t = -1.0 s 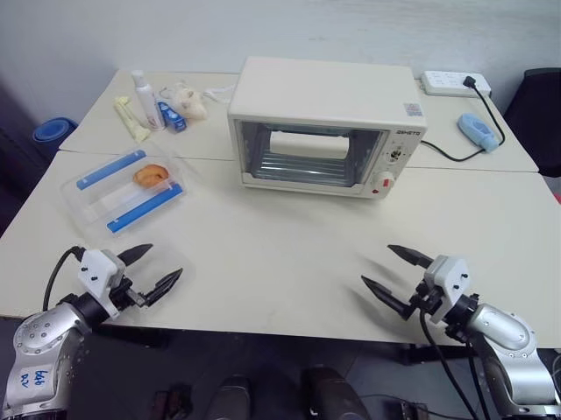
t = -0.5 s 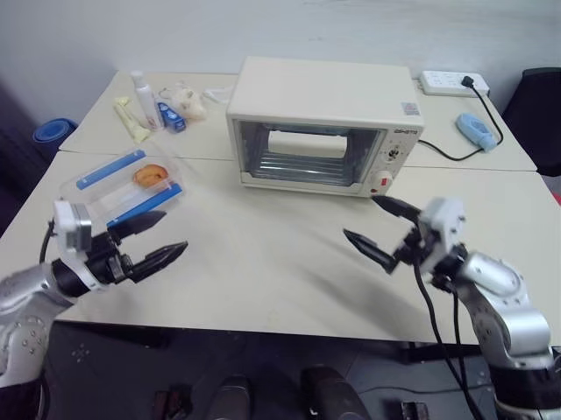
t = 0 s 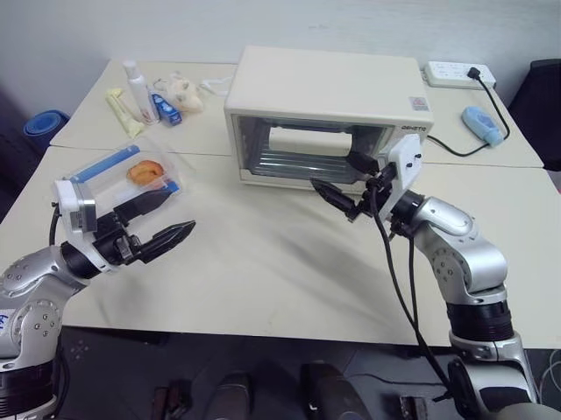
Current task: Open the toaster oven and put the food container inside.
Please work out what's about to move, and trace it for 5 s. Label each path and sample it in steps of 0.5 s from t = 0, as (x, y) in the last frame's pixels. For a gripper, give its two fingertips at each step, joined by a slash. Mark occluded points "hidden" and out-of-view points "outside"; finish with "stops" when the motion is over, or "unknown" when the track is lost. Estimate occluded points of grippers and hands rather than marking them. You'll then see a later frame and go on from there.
glass toaster oven door with white handle: (307, 155) (305, 163) (303, 178) (301, 202) (296, 216) stops
clear food container with blue clips: (124, 192) (124, 192) (124, 192) (124, 192) (124, 192) (124, 192) (124, 192) (124, 192) (132, 189) (168, 188) (280, 194)
left gripper: (172, 192)/(195, 221) (190, 169)/(207, 189) (218, 134)/(221, 137) (248, 177)/(250, 181) (253, 209)/(257, 218) (84, 242)/(115, 243) (61, 218)/(71, 222) (83, 202)/(85, 207) (91, 197)/(93, 201) (117, 185)/(120, 189) (225, 177)/(227, 181)
right gripper: (345, 156)/(310, 179) (339, 168)/(305, 197) (333, 191)/(304, 227) (381, 224)/(350, 257) (399, 211)/(368, 247) (352, 209)/(332, 255) (336, 211)/(320, 259) (336, 214)/(318, 260) (345, 216)/(326, 261) (363, 224)/(341, 265) (394, 242)/(365, 279)

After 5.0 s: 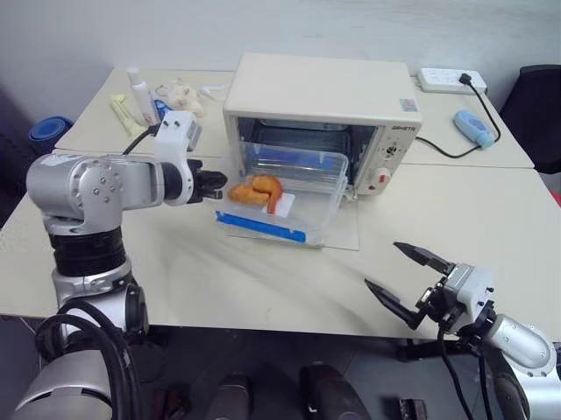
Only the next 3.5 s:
glass toaster oven door with white handle: (295, 219) (295, 219) (295, 219) (295, 219) (295, 219) (294, 218) (289, 214) (302, 164)
clear food container with blue clips: (280, 194) (295, 206) (299, 207) (301, 187) (301, 162) (301, 147) stops
left gripper: (225, 177)/(227, 181) (264, 179)/(266, 183) (202, 219)/(207, 230) (225, 214)/(227, 220) (240, 191)/(241, 196) (216, 198)/(219, 207) (194, 198)/(203, 228) (171, 187)/(190, 217)
right gripper: (394, 242)/(365, 279) (397, 230)/(363, 265) (331, 260)/(323, 276) (325, 237)/(322, 242) (326, 205)/(324, 209) (345, 208)/(343, 211) (344, 227)/(342, 231) (368, 166)/(364, 171)

